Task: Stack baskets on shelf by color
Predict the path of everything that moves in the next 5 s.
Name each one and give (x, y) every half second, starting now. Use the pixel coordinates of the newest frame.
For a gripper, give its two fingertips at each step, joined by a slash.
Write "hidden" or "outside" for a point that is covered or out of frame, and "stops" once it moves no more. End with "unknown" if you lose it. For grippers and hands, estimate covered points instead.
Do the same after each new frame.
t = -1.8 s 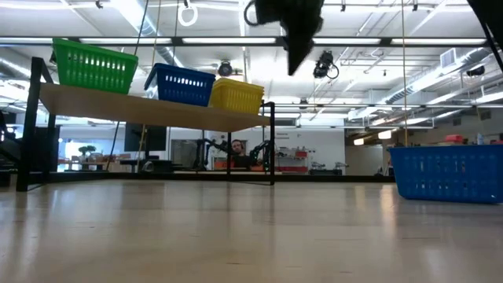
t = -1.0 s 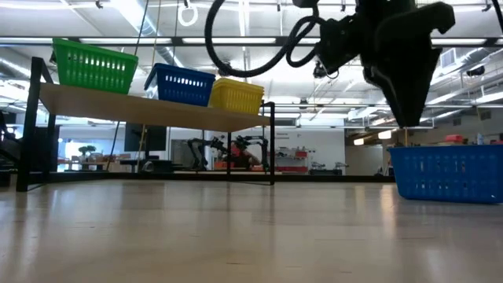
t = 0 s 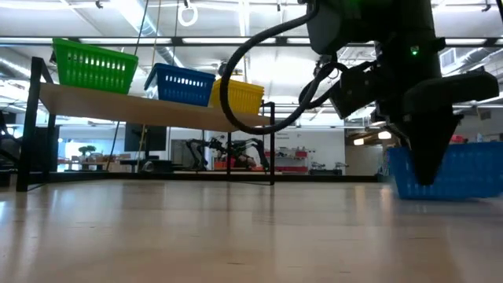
blue plastic basket: (449, 171) (348, 100) (247, 30) (207, 18) (198, 27) (195, 38) (196, 46) (196, 56) (192, 69) (188, 80) (188, 80)
right gripper: (425, 185)/(423, 178) (331, 104)/(331, 99) (237, 23)/(239, 20) (195, 8)/(198, 7) (188, 17)/(191, 18) (189, 33)/(193, 34) (191, 38)/(195, 39) (195, 43)/(198, 45) (200, 48)/(203, 50) (211, 58)/(213, 59) (288, 85)/(285, 79)

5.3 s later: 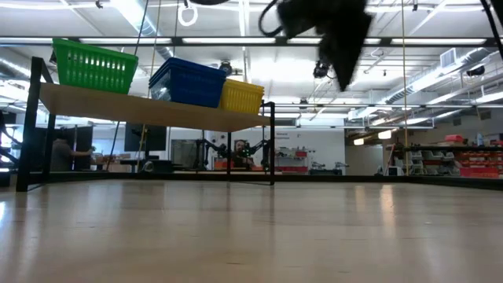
green plastic basket: hidden hidden hidden hidden (498, 164) (384, 117) (276, 131) (239, 164) (233, 171) stops
left gripper: outside outside outside outside outside outside outside (158, 8)/(153, 4) (191, 57)/(184, 55) (225, 119)/(217, 118) (218, 166)/(215, 161)
right gripper: (343, 92)/(340, 85) (471, 31)/(466, 28) outside outside outside (406, 143)/(404, 132) (265, 109)/(264, 101) (246, 78)/(247, 71) (334, 120)/(335, 108) (372, 145)/(371, 129) (372, 149)/(366, 138)

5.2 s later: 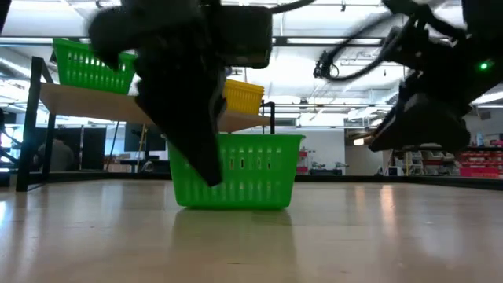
green plastic basket: (233, 171) (225, 114) (217, 57) (205, 11) (176, 8) (148, 6) (117, 10) (88, 25) (84, 36) (86, 36) (87, 47)
left gripper: (215, 185)/(214, 178) outside outside outside outside outside outside (82, 20)/(84, 21) (78, 38)/(80, 37) (80, 39)/(83, 39) (82, 42)/(81, 42)
right gripper: (372, 150)/(365, 141) (357, 133)/(351, 125) (343, 115)/(337, 108) (329, 99)/(323, 92) (318, 87)/(312, 78) (306, 74)/(301, 65) (299, 66)/(294, 57) stops

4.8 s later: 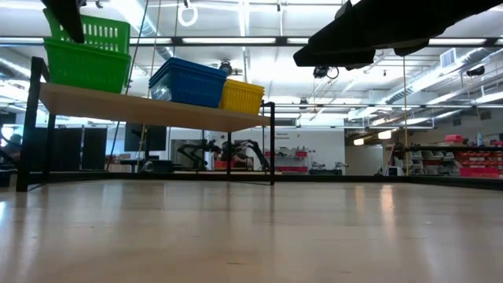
blue plastic basket: (188, 80) (188, 80) (188, 80) (188, 80) (188, 80) (188, 80) (187, 80) (186, 80) (182, 80) (179, 80) (175, 79)
blue plastic basket: (187, 86) (187, 86) (187, 86) (187, 86) (187, 86) (187, 86) (186, 86) (185, 86) (182, 86) (178, 86) (174, 85)
green plastic basket: (87, 39) (86, 59) stops
left gripper: (81, 42)/(83, 42) (83, 42)/(79, 41) (84, 39)/(80, 38) (127, 44)/(122, 42) (171, 50)/(164, 46) (190, 58)/(181, 53) (190, 75)/(181, 71) (186, 79)/(181, 77) (181, 80)/(177, 78) (179, 80)/(175, 78) (175, 81)/(171, 79)
right gripper: (299, 65)/(294, 55) (299, 65)/(294, 55) (291, 64)/(303, 48) (291, 63)/(303, 45) (292, 61)/(303, 41) (293, 61)/(303, 40) (295, 66)/(304, 42) stops

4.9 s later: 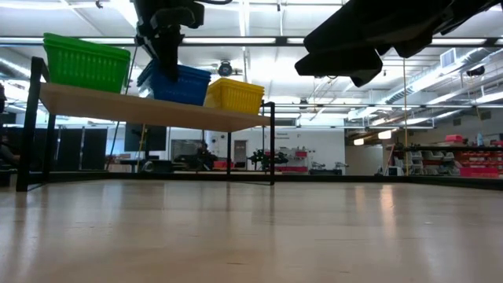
left gripper: (175, 81)/(171, 79) (173, 82)/(169, 79) (174, 80)/(169, 78) (186, 50)/(177, 46) (185, 38)/(178, 34) (206, 29)/(199, 26) (230, 51)/(222, 48) (239, 79)/(229, 77) (236, 90)/(231, 87) (236, 93)/(232, 89) (240, 88)/(236, 86)

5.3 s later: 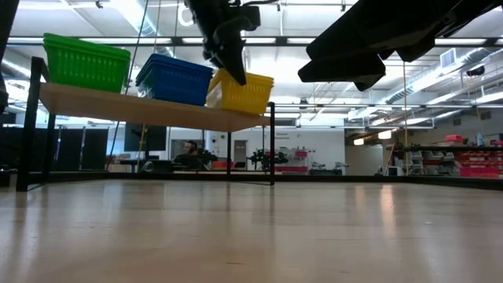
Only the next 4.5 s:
left gripper: (244, 85)/(240, 83) (243, 86)/(239, 83) (243, 87)/(239, 84) (243, 86)/(239, 84) (245, 79)/(238, 78) (246, 72)/(237, 73) outside outside outside (71, 20)/(60, 13)
right gripper: (299, 75)/(307, 51) (300, 77)/(308, 53) (301, 78)/(308, 54) (301, 78)/(309, 55) (303, 78)/(311, 54) (304, 77)/(314, 53) (304, 53)/(311, 31) (322, 20)/(328, 6) (359, 24)/(370, 13) (414, 31)/(424, 24)

